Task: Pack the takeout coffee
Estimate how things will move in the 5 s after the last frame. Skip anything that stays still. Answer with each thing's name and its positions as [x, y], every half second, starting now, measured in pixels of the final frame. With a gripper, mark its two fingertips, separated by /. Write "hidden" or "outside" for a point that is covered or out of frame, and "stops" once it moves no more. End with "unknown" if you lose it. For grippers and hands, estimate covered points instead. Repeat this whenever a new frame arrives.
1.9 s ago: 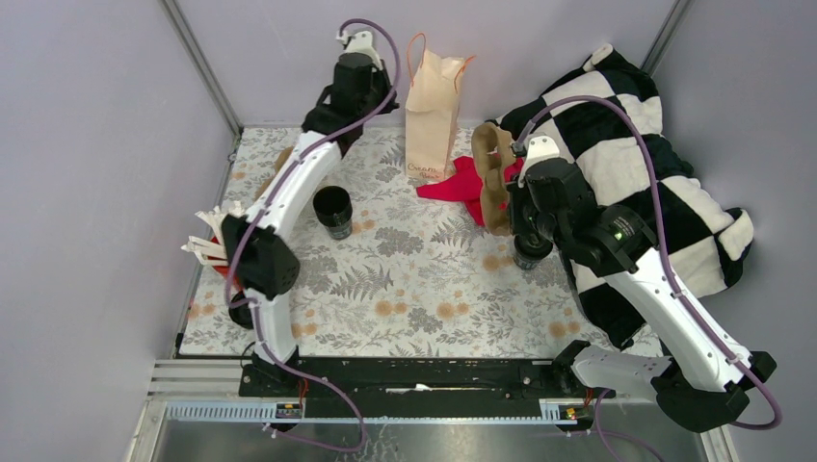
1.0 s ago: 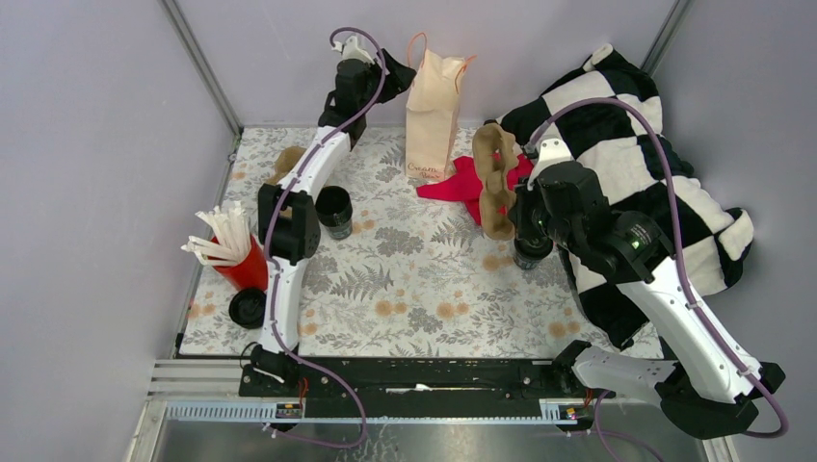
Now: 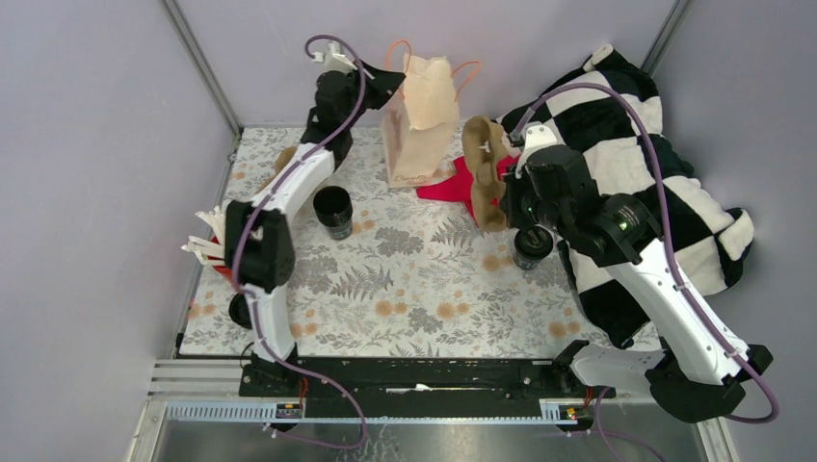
paper bag with orange handles: [419, 123] [407, 195] [405, 229] [393, 238] [408, 242] [404, 251] [407, 253] [416, 252] [424, 250] [416, 251] [416, 253]
brown cardboard cup carrier: [485, 172] [457, 138] [426, 166] [436, 183] [453, 186] [431, 213] [435, 216] [443, 215] [447, 214] [431, 220] [423, 224]
robot's left gripper: [401, 73]/[401, 73] [399, 111]/[399, 111] [404, 163]/[404, 163] [412, 183]/[412, 183] [416, 185]/[416, 185] [385, 189]/[385, 189] [408, 171]/[408, 171] [417, 182]/[417, 182] [397, 213]/[394, 192] [360, 187]/[378, 167] [374, 197]/[377, 195]
robot's right gripper: [503, 202]/[503, 202] [481, 171]/[481, 171] [447, 186]/[447, 186] [452, 205]/[452, 205] [475, 210]/[475, 210] [455, 229]/[455, 229] [467, 232]/[467, 232] [484, 230]/[484, 230] [467, 226]/[467, 226] [444, 235]/[444, 235] [442, 230]/[442, 230]

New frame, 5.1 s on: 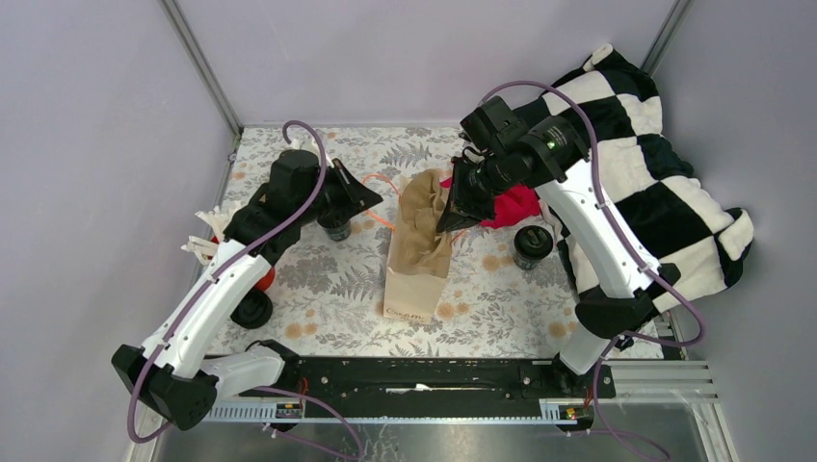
paper bag with orange handles: [417, 254] [425, 251] [426, 240] [425, 237] [425, 237] [425, 239] [425, 239] [425, 239] [420, 225] [412, 221] [404, 242]
brown cardboard cup carrier: [423, 225] [427, 223] [421, 225] [420, 226] [419, 228] [419, 243] [419, 243] [419, 243] [422, 231] [415, 228] [391, 250]
robot's left gripper: [380, 197]/[380, 197] [388, 198]/[388, 198] [381, 203]/[381, 203] [376, 206]/[376, 206] [373, 207]/[373, 207] [371, 208]/[371, 208] [375, 209]/[375, 209] [378, 201]/[378, 201] [377, 170]/[377, 170] [377, 207]/[377, 207] [374, 185]/[374, 185]
robot's right gripper: [439, 230]/[439, 230] [434, 231]/[434, 231] [427, 239]/[427, 239] [427, 242]/[427, 242] [426, 246]/[428, 246] [423, 217]/[455, 221] [405, 192]/[439, 190] [466, 168]/[509, 174] [454, 184]/[454, 184] [456, 238]/[456, 238] [453, 218]/[453, 218]

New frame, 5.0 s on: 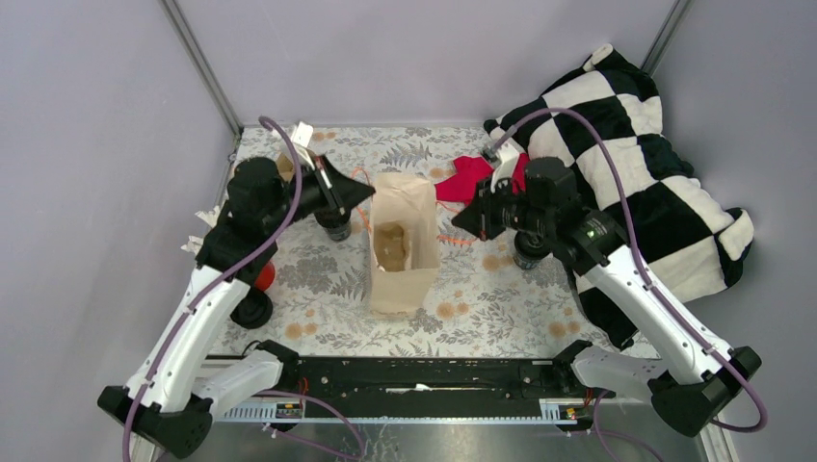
paper bag with orange handles: [403, 243] [401, 218] [413, 207] [413, 208] [422, 249] [399, 229] stops
brown cardboard cup carrier: [391, 250] [398, 225] [409, 215] [406, 217] [434, 262] hidden hidden hidden hidden hidden hidden
robot's left gripper: [374, 186]/[374, 186] [374, 168]/[374, 168] [387, 172]/[387, 172] [376, 148]/[376, 148] [383, 185]/[383, 185] [388, 174]/[409, 169] [327, 208]/[361, 185] [347, 246]/[369, 232] [357, 242]/[370, 235] [356, 237]/[363, 233] [357, 234]/[361, 233]
robot's right gripper: [453, 219]/[453, 219] [449, 181]/[449, 181] [454, 191]/[454, 191] [470, 172]/[470, 172] [467, 210]/[467, 210] [427, 229]/[453, 225] [488, 195]/[533, 189] [503, 213]/[550, 206] [516, 242]/[556, 242] stops

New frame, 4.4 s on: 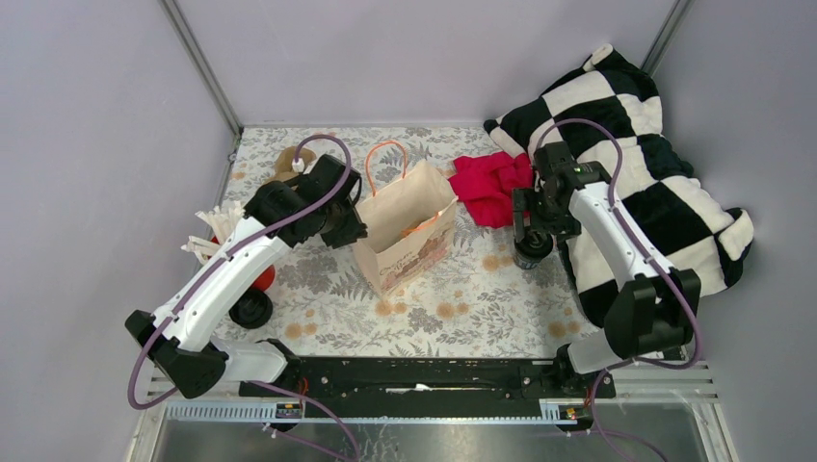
paper bag with orange handles: [403, 228] [403, 228] [403, 228] [403, 228] [403, 228] [405, 228] [410, 228] [413, 241] [414, 245] [415, 239] [410, 247]
black coffee cup with lid: [531, 246] [531, 246] [531, 246] [531, 246] [531, 246] [531, 238] [532, 215] [480, 203] hidden hidden hidden
robot's left gripper: [357, 237]/[365, 233] [357, 235]/[361, 233] [358, 234]/[361, 232] [358, 234]/[361, 232] [358, 233]/[360, 232] [359, 233]/[362, 232] [364, 223]/[364, 223] [371, 242]/[371, 242] [368, 238]/[368, 238] [371, 223]/[371, 223] [362, 239]/[362, 239]
robot's right gripper: [519, 239]/[557, 239] [520, 238]/[554, 236] [521, 238]/[552, 237] [519, 240]/[552, 238] [520, 242]/[554, 241] [522, 242]/[552, 241] [523, 218]/[554, 214] [495, 221]/[513, 191] [436, 233]/[444, 195] [434, 279]/[437, 241] [421, 286]/[422, 251]

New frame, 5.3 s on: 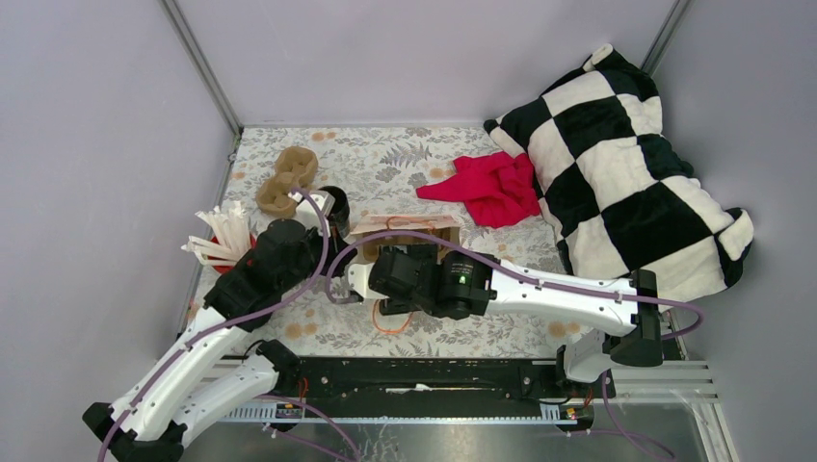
black cup without lid: [333, 212] [333, 212] [333, 212] [331, 212] [329, 212] [327, 212] [326, 212] [321, 212] [314, 212] hidden hidden
robot's right gripper: [416, 283]/[416, 249] [419, 268]/[416, 235] [423, 272]/[417, 242] [420, 254]/[416, 224] [416, 246]/[411, 217] [420, 244]/[415, 216] [418, 247]/[416, 219] [412, 241]/[414, 214] [409, 240]/[417, 213] [411, 243]/[421, 217] [425, 254]/[439, 220]

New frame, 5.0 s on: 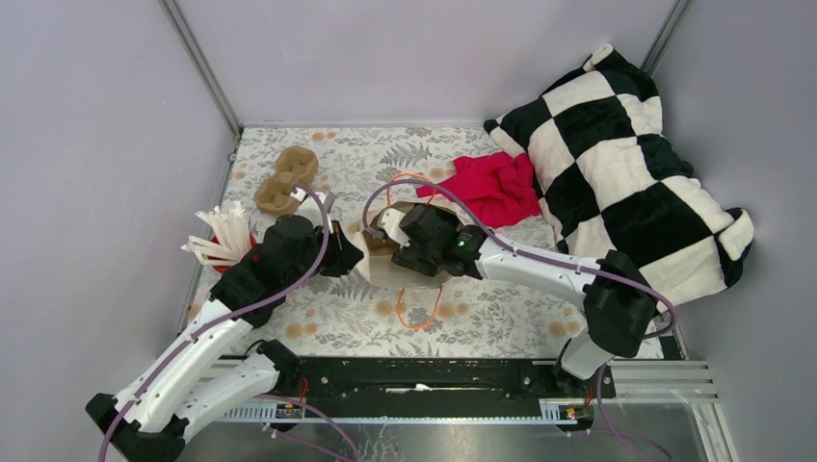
paper bag with orange handles: [408, 245] [414, 244] [418, 239] [420, 230] [415, 218] [405, 212] stops
black cup without lid: hidden [310, 268] [313, 270] [314, 271] [314, 271] [314, 271] [313, 269] [310, 266] [311, 261] [313, 257] [300, 244]
robot's left gripper: [362, 252]/[362, 252] [370, 236]/[370, 236] [369, 233]/[369, 233] [374, 233]/[374, 233] [373, 212]/[373, 212] [367, 222]/[373, 215] [312, 225]/[344, 207] [282, 270]/[310, 243] [287, 269]/[313, 243] [299, 268]/[316, 250] [304, 241]/[306, 239]
robot's right gripper: [425, 254]/[440, 220] [420, 258]/[436, 222] [420, 266]/[437, 228] [411, 251]/[435, 213] [440, 186]/[484, 161] [451, 203]/[494, 180] [448, 201]/[491, 177] [443, 203]/[484, 178] [441, 205]/[481, 178] [443, 206]/[483, 177] [450, 215]/[488, 186]

